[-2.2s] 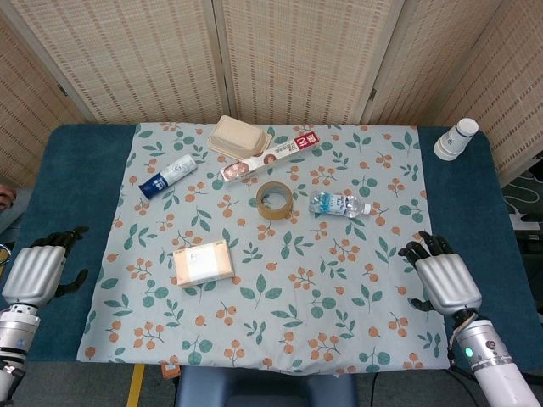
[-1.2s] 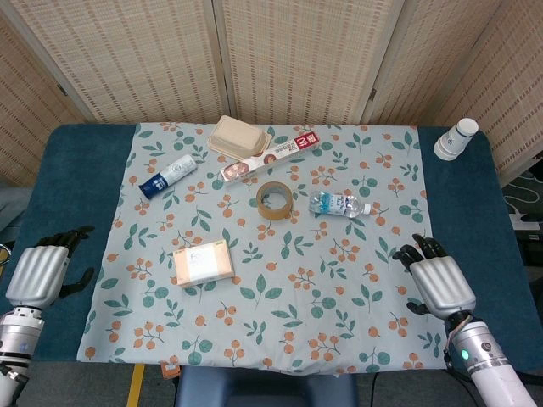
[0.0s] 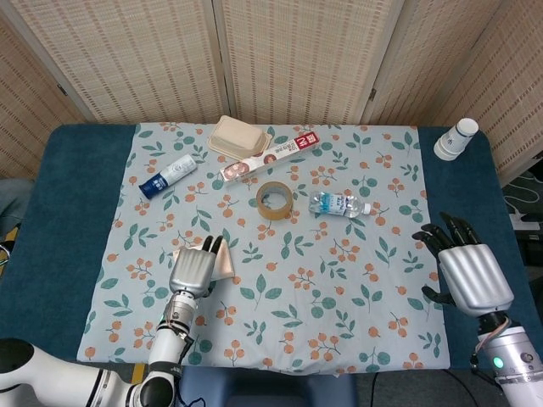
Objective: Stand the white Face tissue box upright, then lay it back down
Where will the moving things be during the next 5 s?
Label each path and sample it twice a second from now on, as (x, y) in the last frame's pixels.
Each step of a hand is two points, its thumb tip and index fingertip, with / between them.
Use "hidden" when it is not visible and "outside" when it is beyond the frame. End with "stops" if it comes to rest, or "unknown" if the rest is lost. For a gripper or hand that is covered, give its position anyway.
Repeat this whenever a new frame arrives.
white and peach tissue box: (203, 264) (203, 264) (203, 264) (201, 268) (216, 245) (224, 220) (189, 211) (178, 217) (196, 235) (204, 239) (203, 241)
left robot hand: (213, 283)/(221, 237) (227, 281)/(238, 231) (221, 281)/(229, 229) (215, 280)/(218, 233) (227, 261)/(223, 217) (233, 238)/(218, 198) (199, 224)/(170, 193) (187, 226)/(155, 201) (203, 244)/(175, 216) (210, 249)/(184, 219) (209, 252)/(184, 222)

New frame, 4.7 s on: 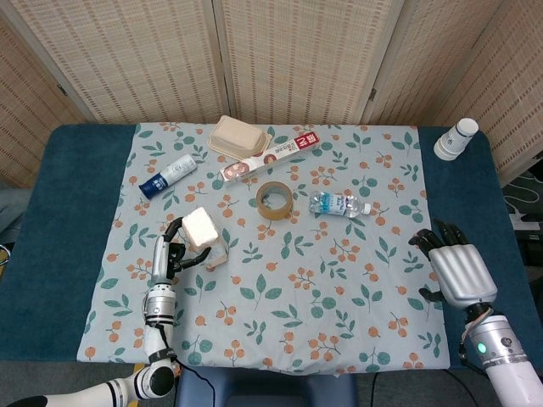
left robot hand: (210, 248)/(183, 218) (209, 254)/(184, 225) (206, 257)/(180, 227) (202, 262)/(179, 228) (186, 262)/(162, 222) (151, 245)/(126, 205) (150, 245)/(130, 192) (196, 260)/(188, 198) (210, 265)/(207, 202) (204, 263)/(199, 203) (203, 263)/(197, 204)
right robot hand: (419, 290)/(408, 242) (419, 290)/(409, 243) (419, 291)/(408, 243) (416, 291)/(405, 244) (412, 293)/(400, 245) (408, 294)/(396, 246) (408, 296)/(396, 248) (409, 296)/(397, 247) (410, 295)/(398, 246) stops

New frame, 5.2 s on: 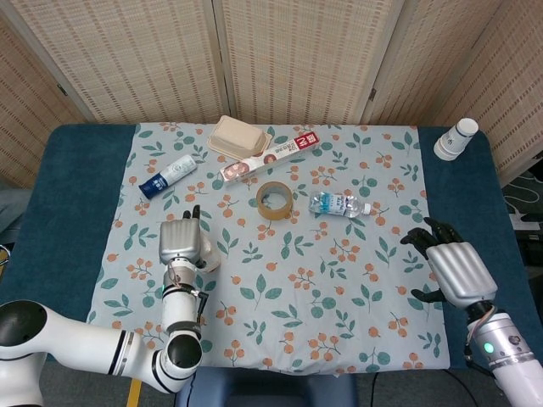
white and peach tissue box: (197, 246) (197, 246) (198, 244) (216, 224) (224, 217) (221, 228) (216, 237) (215, 242) (210, 245) (208, 248) (204, 252)
left robot hand: (204, 263)/(198, 205) (199, 264)/(193, 210) (198, 260)/(194, 215) (211, 241)/(204, 199) (214, 238)/(204, 199) (206, 253)/(196, 215) (204, 258)/(195, 224) (203, 262)/(195, 229) (199, 265)/(190, 232) (196, 269)/(187, 237) (193, 272)/(182, 235)

